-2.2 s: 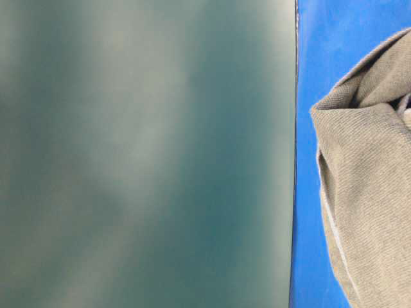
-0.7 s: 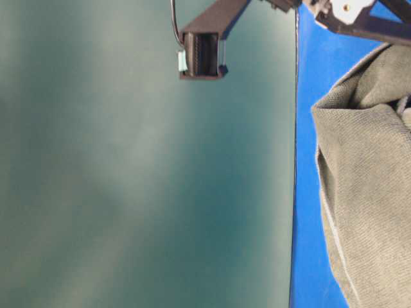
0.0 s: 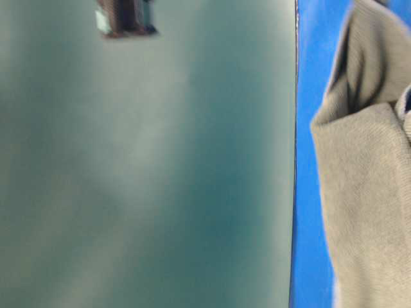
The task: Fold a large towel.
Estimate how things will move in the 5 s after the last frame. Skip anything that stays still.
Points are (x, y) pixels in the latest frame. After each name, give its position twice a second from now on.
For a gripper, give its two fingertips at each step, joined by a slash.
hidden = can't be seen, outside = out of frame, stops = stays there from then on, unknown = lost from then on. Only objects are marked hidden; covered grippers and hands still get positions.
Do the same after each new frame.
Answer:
large grey-beige towel: (369, 164) (259, 164) (178, 158) (172, 158) (206, 159) (249, 156) (288, 154) (329, 154) (382, 152) stops

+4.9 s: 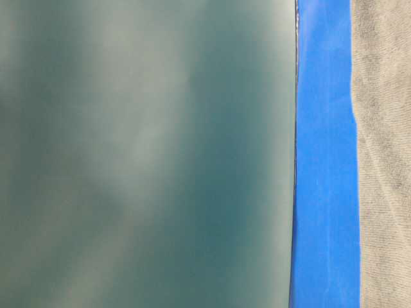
large grey-beige towel: (384, 149) (384, 149) (384, 148) (377, 150) (363, 154) (293, 167) (239, 160) (245, 88) (271, 48) (303, 34) (322, 48)
left gripper: outside outside outside outside outside outside outside outside outside (315, 6)/(328, 13) (321, 67)/(333, 76)
right gripper: outside outside outside outside outside outside outside (117, 98)/(121, 94) (119, 80)/(123, 76) outside outside

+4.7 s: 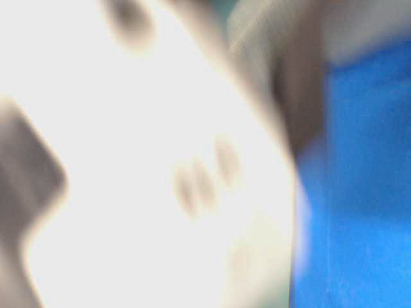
large grey-beige towel: (315, 29) (325, 58) (336, 87) (347, 116) (355, 116) (360, 116) (360, 116) (349, 112) (337, 108) (282, 103) (273, 116)
left gripper: (315, 6)/(328, 13) (324, 99)/(336, 109) (333, 192)/(344, 206) (341, 283)/(351, 301) (225, 253)/(241, 262) (192, 220)/(208, 224) (271, 185)/(278, 188) (268, 184)/(272, 191) (251, 189)/(253, 201) (162, 194)/(165, 206) (176, 220)/(181, 232)
right gripper: outside outside outside (209, 145)/(211, 140) (185, 127)/(190, 123) (208, 100)/(213, 96) (292, 63)/(297, 57) (287, 60)/(292, 51) (267, 62)/(270, 50) (165, 51)/(169, 42) (173, 24)/(178, 17)

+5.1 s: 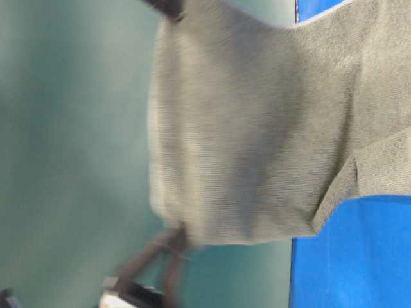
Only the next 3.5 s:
large grey-beige towel: (273, 119) (377, 116) stops
left gripper: (180, 225)/(186, 236) (405, 244)/(410, 252) outside outside outside outside outside outside

